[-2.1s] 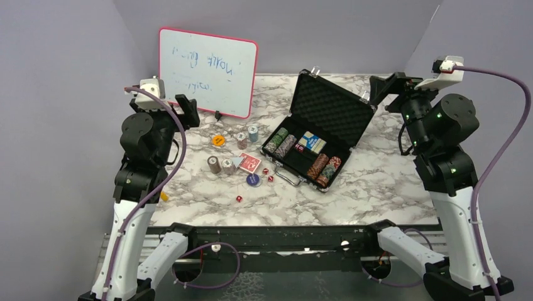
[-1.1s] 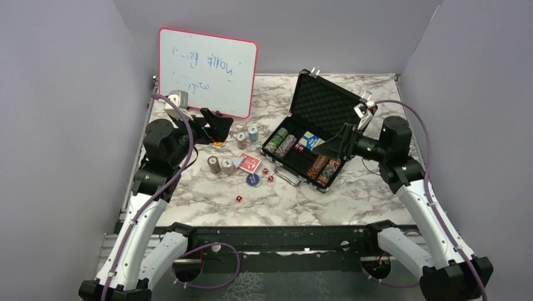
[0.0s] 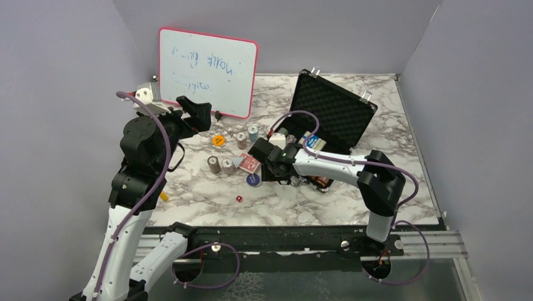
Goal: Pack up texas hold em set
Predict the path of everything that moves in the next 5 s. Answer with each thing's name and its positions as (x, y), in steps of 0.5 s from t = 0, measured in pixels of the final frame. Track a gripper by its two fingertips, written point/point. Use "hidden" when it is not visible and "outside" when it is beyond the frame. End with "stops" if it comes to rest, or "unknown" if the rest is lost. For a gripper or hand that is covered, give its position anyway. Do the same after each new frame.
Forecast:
purple poker chip stack: (227, 167) (227, 167) (227, 167) (227, 167) (228, 168) (238, 167) (261, 161) (261, 173) (258, 172) (256, 167) (256, 161)
robot's left gripper: (182, 109)/(209, 103) (180, 111)/(207, 104) (175, 109)/(202, 101) (173, 109)/(200, 101) (170, 110)/(198, 101) (177, 121)/(204, 113) (216, 140)/(238, 143) (232, 152)/(249, 157) (246, 168)/(257, 176) (252, 171)/(257, 177) (253, 167)/(258, 171)
robot's right gripper: (266, 178)/(275, 177) (248, 176)/(260, 173) (230, 170)/(244, 165) (217, 168)/(231, 162) (219, 168)/(228, 163) (230, 167)/(238, 163) (260, 159)/(267, 157) (259, 167)/(267, 165) (254, 168)/(260, 167) (251, 164)/(255, 164) (255, 152)/(267, 152)

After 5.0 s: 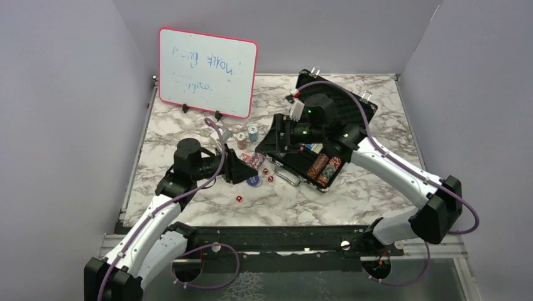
purple poker chip stack: (256, 160) (270, 134) (293, 112) hidden hidden hidden hidden hidden hidden (289, 125) (289, 125)
robot's left gripper: (253, 166)/(258, 170) (273, 133)/(280, 137) (285, 117)/(293, 121) (285, 118)/(293, 121) (285, 119)/(293, 122) (284, 127)/(292, 130) (282, 126)/(290, 129) (282, 126)/(290, 129) (281, 127)/(292, 131) (273, 106)/(288, 111) (227, 128)/(245, 128)
robot's right gripper: (257, 149)/(270, 150) (326, 125)/(344, 130) (323, 133)/(343, 137) (319, 134)/(339, 138) (320, 135)/(340, 138) (321, 134)/(342, 137) (322, 134)/(342, 137) (322, 134)/(342, 137) (322, 134)/(342, 137) (319, 134)/(340, 137) (307, 136)/(327, 137)

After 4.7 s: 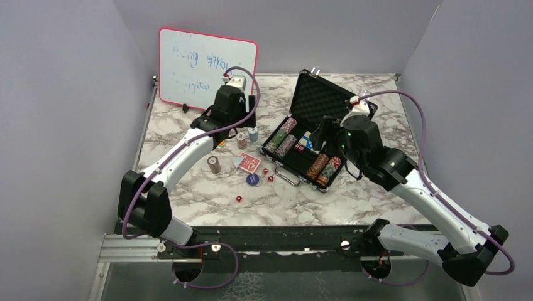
red poker chip stack: (242, 141) (242, 141) (242, 141) (252, 144) (263, 147) (270, 152) (271, 155) stops
robot's left gripper: (235, 115)/(254, 117) (237, 126)/(252, 128) (236, 131)/(249, 133) (238, 140)/(247, 141) (243, 137)/(252, 140) (266, 149)/(270, 153) (269, 156)/(272, 160) (271, 141)/(277, 146) (271, 150)/(276, 151) stops
robot's right gripper: (311, 135)/(332, 137) (303, 141)/(322, 143) (301, 143)/(318, 145) (300, 144)/(317, 146) (287, 150)/(302, 144) (272, 165)/(280, 149) (270, 166)/(272, 157) (273, 169)/(275, 164) (274, 165)/(278, 160) (272, 166)/(277, 160) (269, 164)/(273, 159)

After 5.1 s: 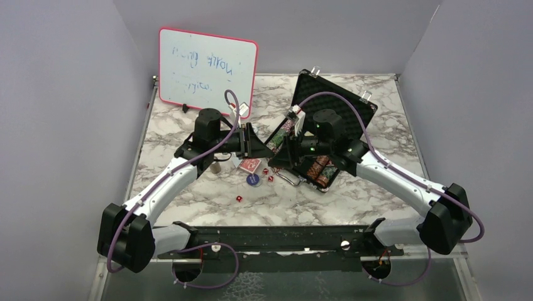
red poker chip stack: (274, 155) (277, 154) (300, 144) hidden hidden hidden hidden hidden hidden hidden hidden
robot's left gripper: (271, 154)/(275, 153) (260, 141)/(271, 138) (250, 138)/(263, 135) (249, 140)/(262, 137) stops
robot's right gripper: (269, 163)/(272, 159) (275, 163)/(279, 159) (299, 147)/(308, 146) (335, 139)/(343, 143) (341, 145)/(349, 149) (343, 146)/(351, 151) (343, 149)/(351, 153) (340, 150)/(348, 154) (338, 153)/(345, 158) (336, 154)/(343, 159) (333, 151)/(346, 160)

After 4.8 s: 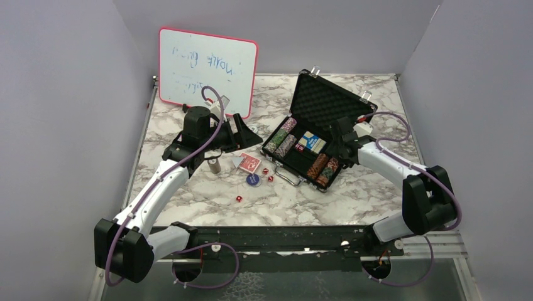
brown poker chip stack: (214, 165) (214, 165) (214, 165) (214, 165) (214, 165) (225, 160) (252, 152) (269, 148) (276, 147) (290, 150) (303, 154)
robot's left gripper: (249, 142)/(262, 139) (248, 144)/(261, 140) (227, 128)/(248, 127) (205, 155)/(228, 149) (206, 164)/(219, 160) (216, 152)/(225, 151) (251, 143)/(256, 146) (272, 143)/(275, 142) (276, 143)/(279, 141) (275, 144)/(279, 141) (239, 117)/(255, 111)
robot's right gripper: (334, 152)/(345, 160) (334, 146)/(348, 153) (320, 137)/(335, 138) (308, 149)/(321, 148) (305, 149)/(316, 149) (304, 137)/(314, 137) (281, 138)/(288, 128) (272, 156)/(277, 140) (273, 150)/(278, 139) (272, 152)/(276, 145) (287, 154)/(294, 151)

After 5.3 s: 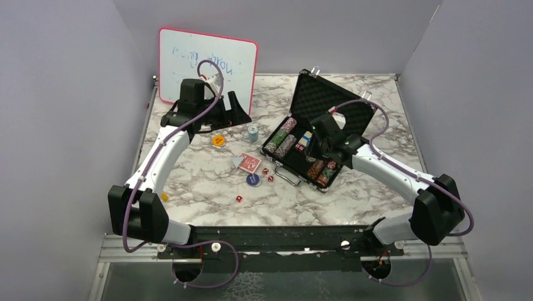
brown poker chip stack: (311, 155) hidden hidden hidden (329, 150) stops
light blue poker chip stack: (253, 134) (253, 134) (253, 134) (253, 134) (253, 134) (253, 134) (253, 134) (253, 134) (254, 134) (262, 134) (278, 137)
robot's left gripper: (234, 123)/(251, 120) (239, 130)/(257, 129) (240, 126)/(259, 126) (242, 126)/(260, 126) (242, 126)/(260, 126) (242, 127)/(260, 127) (237, 140)/(254, 140) (243, 133)/(258, 132) (249, 129)/(258, 129) (261, 124)/(269, 125) (276, 132)/(281, 131)
robot's right gripper: (309, 150)/(317, 153) (334, 145)/(342, 150) (332, 146)/(339, 151) (329, 145)/(337, 150) (326, 147)/(334, 152) (325, 141)/(338, 149) (300, 130)/(314, 134) (284, 130)/(295, 131) (284, 129)/(295, 129) (279, 130)/(288, 123) (278, 135)/(284, 125)

